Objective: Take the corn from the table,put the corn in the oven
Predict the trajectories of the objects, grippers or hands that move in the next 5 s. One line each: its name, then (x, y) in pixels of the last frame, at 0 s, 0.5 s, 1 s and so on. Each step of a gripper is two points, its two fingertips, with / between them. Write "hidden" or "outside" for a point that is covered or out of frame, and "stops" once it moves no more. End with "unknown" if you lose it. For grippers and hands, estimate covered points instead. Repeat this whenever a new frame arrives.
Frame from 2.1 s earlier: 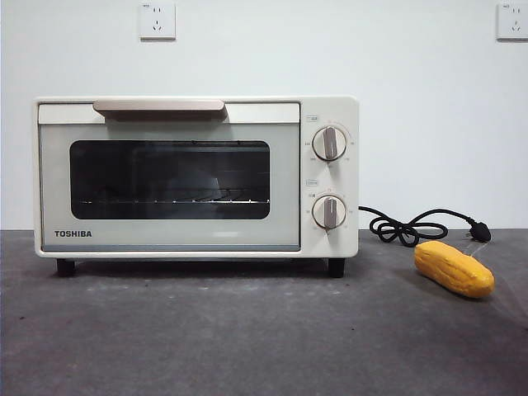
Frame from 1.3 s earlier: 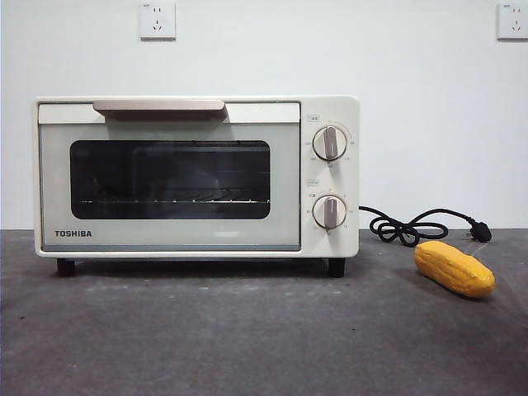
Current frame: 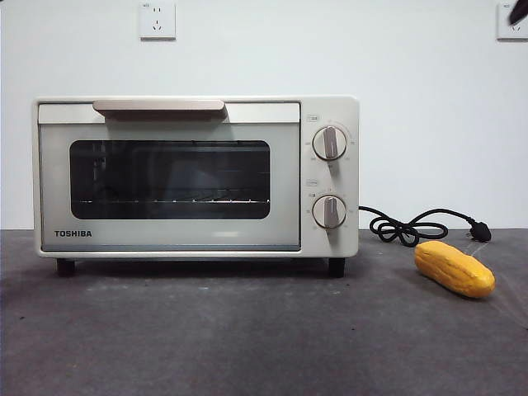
yellow corn cob: (455, 269) (455, 269) (455, 269) (455, 269) (455, 266) (460, 242) (471, 157) (486, 53) (495, 3) (480, 0) hidden
left gripper: outside outside outside outside outside outside outside outside (123, 51)/(128, 48) (135, 69)/(140, 65) (145, 99)/(151, 96)
right gripper: (510, 24)/(526, 43) (451, 102)/(518, 117) (423, 185)/(496, 192) (414, 243)/(484, 244) (418, 270)/(485, 265) (442, 247)/(475, 237) (454, 165)/(485, 151) (468, 59)/(502, 47) (485, 2)/(520, 0) outside outside

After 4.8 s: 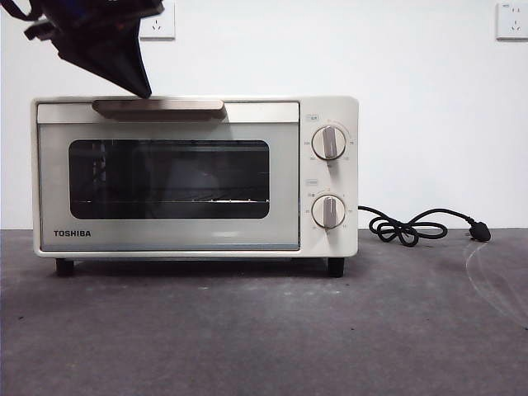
yellow corn cob: hidden hidden hidden hidden hidden hidden (162, 25) (157, 79) (158, 133) (174, 153) (186, 161)
oven door with glass window: (169, 177) (169, 177) (161, 186) (156, 194) (153, 244) (152, 267) stops
left gripper: (144, 97)/(150, 94) (147, 104)/(153, 100) (136, 133)/(144, 130) (129, 145)/(137, 143) (102, 57)/(112, 54) outside outside outside outside outside outside
right gripper: outside outside outside outside outside outside (144, 31)/(178, 10) (144, 91)/(170, 65) (157, 146)/(170, 119) (175, 172)/(184, 141) (187, 182)/(195, 150)

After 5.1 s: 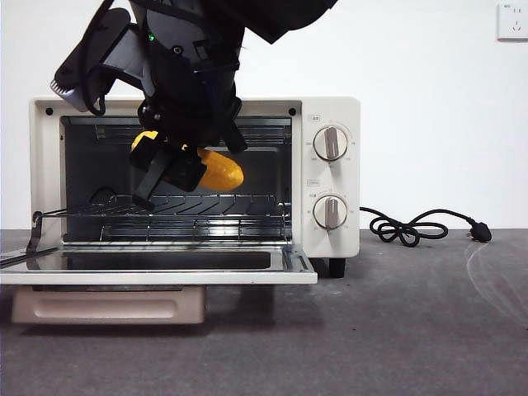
yellow corn cob: (187, 162) (185, 183) (185, 191) stops
right gripper: (188, 183)/(196, 151) (182, 197)/(228, 150) (167, 203)/(231, 146) (160, 172)/(231, 104) (194, 71)/(269, 15) outside outside outside outside outside outside

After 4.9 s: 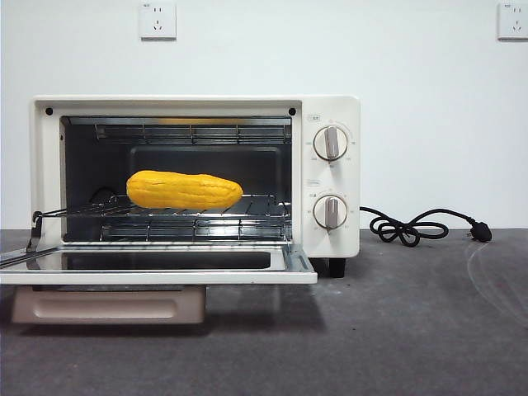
yellow corn cob: (185, 191) (187, 186) (192, 175) (201, 183) stops
oven door with glass window: (152, 267) (153, 254) (157, 193) (168, 178) stops
left gripper: outside outside outside (12, 96)/(14, 91) (7, 80)/(10, 76) outside outside (1, 85)/(3, 80) outside outside outside

